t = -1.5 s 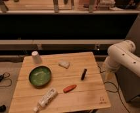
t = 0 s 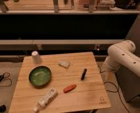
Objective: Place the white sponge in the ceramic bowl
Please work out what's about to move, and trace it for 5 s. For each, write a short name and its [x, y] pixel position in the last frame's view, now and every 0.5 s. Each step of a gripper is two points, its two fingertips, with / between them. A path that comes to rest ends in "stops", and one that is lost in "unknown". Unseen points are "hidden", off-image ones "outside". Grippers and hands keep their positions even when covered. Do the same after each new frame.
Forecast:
robot's right gripper: [108, 79]/[104, 66] [108, 79]/[104, 66] [108, 79]/[104, 66] [104, 78]/[100, 62] [99, 74]/[94, 59] [92, 69]/[86, 56] [88, 68]/[82, 56] [80, 67]/[75, 56] [77, 67]/[71, 56] [74, 68]/[67, 57] [71, 68]/[65, 58]

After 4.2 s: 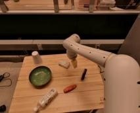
robot's right gripper: [75, 67]/[69, 57] [73, 67]/[66, 58] [71, 68]/[64, 58] [70, 69]/[64, 60] [70, 68]/[63, 60] [69, 68]/[62, 59] [66, 66]/[61, 61] [61, 63]/[60, 62] [59, 64]/[59, 63] [56, 65]/[55, 64] [57, 65]/[56, 65]

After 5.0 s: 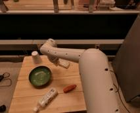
robot's right gripper: [57, 65]/[56, 65] [53, 67]/[52, 67] [51, 69]/[50, 68] [50, 69]/[49, 69] [49, 70]/[48, 69] [51, 72]/[43, 68] [51, 73]/[39, 67] [50, 73]/[38, 67] [49, 73]/[37, 67] [49, 73]/[37, 67] [48, 75]/[35, 69]

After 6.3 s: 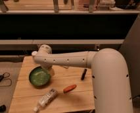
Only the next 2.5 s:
robot's right gripper: [52, 75]/[43, 65] [53, 74]/[45, 63] [54, 72]/[47, 61] [55, 70]/[49, 59] [58, 70]/[54, 58] [62, 69]/[59, 58]

